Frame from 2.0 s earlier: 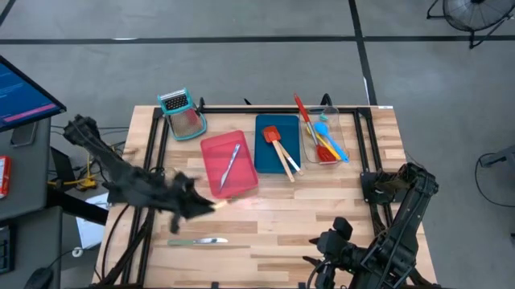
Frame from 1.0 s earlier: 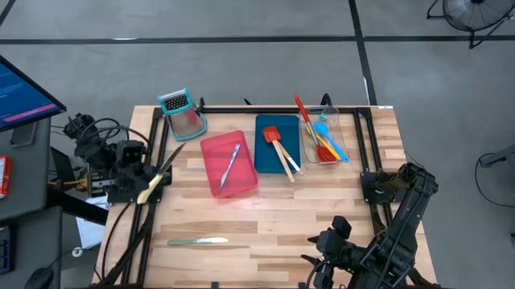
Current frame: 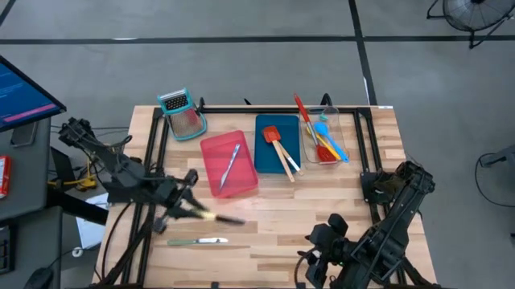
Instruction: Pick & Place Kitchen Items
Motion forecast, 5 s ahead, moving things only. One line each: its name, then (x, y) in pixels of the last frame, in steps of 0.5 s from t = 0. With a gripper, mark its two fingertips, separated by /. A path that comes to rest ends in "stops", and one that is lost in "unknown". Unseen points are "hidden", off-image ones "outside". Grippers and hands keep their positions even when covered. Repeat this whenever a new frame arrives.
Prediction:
yellow-handled knife: (218, 217) (217, 132) (215, 132) (213, 132) (222, 139) (227, 148) (227, 151) (226, 156) (226, 161) (233, 169) (235, 171)
robot's left gripper: (206, 212)/(205, 216) (206, 138)/(208, 141) (195, 115)/(198, 117) (198, 130)/(201, 132) (215, 151)/(217, 153) (228, 168)/(230, 169) (218, 157)/(220, 158) (219, 162)/(221, 162) (220, 164)/(222, 165) (221, 164)/(224, 165) (217, 200)/(218, 205)
robot's right gripper: (298, 251)/(305, 238) (292, 245)/(300, 233) (286, 236)/(295, 224) stops

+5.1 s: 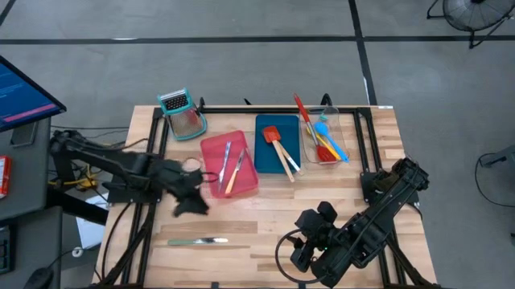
robot's left gripper: (209, 210)/(208, 214) (176, 234)/(169, 235) (165, 224)/(153, 222) (183, 189)/(176, 194) (188, 177)/(185, 182) (191, 168)/(189, 174) (194, 168)/(193, 173) (203, 181)/(203, 187) (212, 197)/(213, 205) (215, 219)/(214, 231) (205, 234)/(204, 245)
robot's right gripper: (287, 236)/(295, 224) (287, 236)/(295, 224) (273, 248)/(277, 231) (307, 181)/(308, 162) (332, 171)/(331, 157) (329, 188)/(326, 176) (354, 177)/(348, 167) (335, 194)/(332, 187) (331, 196)/(329, 190) stops

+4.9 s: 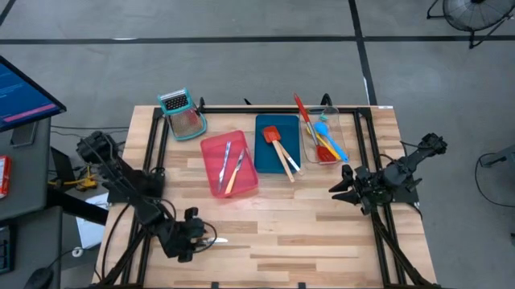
robot's left gripper: (206, 233)/(206, 245) (201, 236)/(200, 247) (199, 238)/(199, 241) (199, 237)/(199, 239) (201, 235)/(201, 235) (199, 235)/(199, 235) (200, 239)/(200, 239) (205, 222)/(205, 222) (178, 256)/(178, 256) (189, 249)/(185, 260) (192, 248)/(190, 260)

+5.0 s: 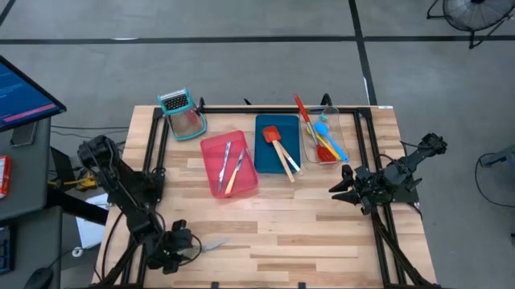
green-handled knife: (201, 249) (202, 250) (203, 251) (204, 252) (208, 255) (209, 258) (207, 251) (205, 238) (208, 236) (209, 235) (212, 217)
robot's left gripper: (192, 248)/(190, 260) (193, 248)/(192, 258) (188, 252)/(189, 261) (190, 252)/(191, 261) (195, 260)/(196, 267) (197, 258)/(197, 260) (195, 260)/(195, 261) (193, 232)/(193, 232) (195, 237)/(195, 238) (195, 240)/(195, 240) (201, 233)/(201, 233)

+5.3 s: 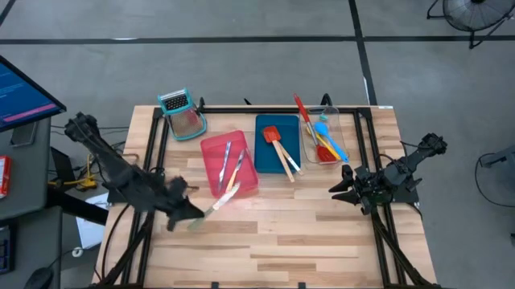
green-handled knife: (214, 206) (176, 171) (134, 157) (160, 158) (190, 157) (220, 157) (231, 159) (229, 163) (226, 168) stops
robot's left gripper: (203, 216)/(203, 216) (172, 183)/(172, 183) (133, 176)/(133, 176) (160, 164)/(160, 164) (210, 150)/(210, 151) (231, 155)/(231, 155) (223, 166)/(223, 166) (223, 170)/(223, 170) (223, 170)/(225, 171) (224, 169)/(227, 171) (184, 172)/(184, 172)

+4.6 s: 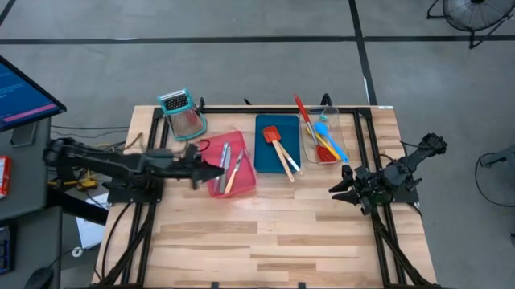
robot's left gripper: (224, 170)/(225, 172) (177, 167)/(177, 167) (175, 171)/(175, 171) (174, 168)/(174, 168) (189, 181)/(189, 181) (197, 186)/(197, 186) (199, 181)/(199, 181) stops

